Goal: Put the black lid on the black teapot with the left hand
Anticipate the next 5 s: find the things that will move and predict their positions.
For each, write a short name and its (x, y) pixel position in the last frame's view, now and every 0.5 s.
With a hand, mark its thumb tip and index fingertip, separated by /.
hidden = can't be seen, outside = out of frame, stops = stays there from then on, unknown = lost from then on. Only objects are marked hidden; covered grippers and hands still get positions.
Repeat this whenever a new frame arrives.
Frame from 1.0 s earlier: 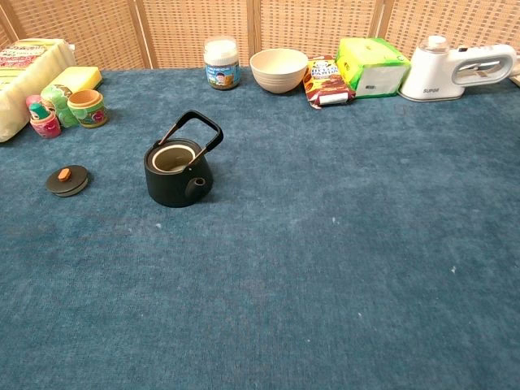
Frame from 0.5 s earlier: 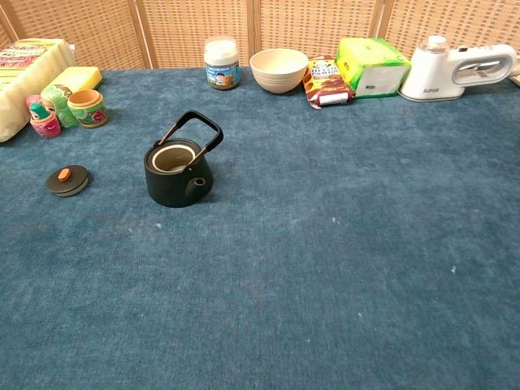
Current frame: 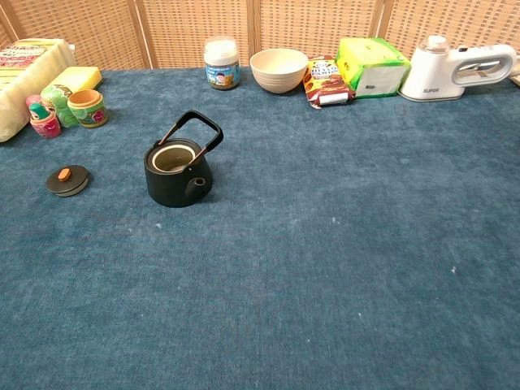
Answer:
black teapot lid with orange knob: (67, 180) (67, 180) (67, 180) (67, 180) (67, 180) (63, 185) (63, 175) (61, 149) (118, 128) (153, 135) (167, 149)
left robot hand: outside outside (17, 186)/(63, 133) (33, 194)/(78, 143) (42, 201)/(86, 152) (45, 202)/(82, 171) (44, 188)/(81, 160) (43, 167)/(80, 135) (100, 146)/(137, 111) (136, 152)/(171, 119) (149, 165)/(183, 133)

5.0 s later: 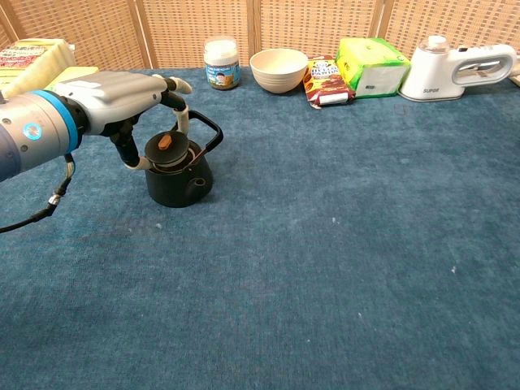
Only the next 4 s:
left robot hand: (149, 165)/(183, 133) (153, 166)/(190, 123) (152, 165)/(191, 111) (138, 138)/(179, 76) (157, 155)/(196, 97) (162, 157)/(199, 99) (163, 150)/(201, 89) outside outside

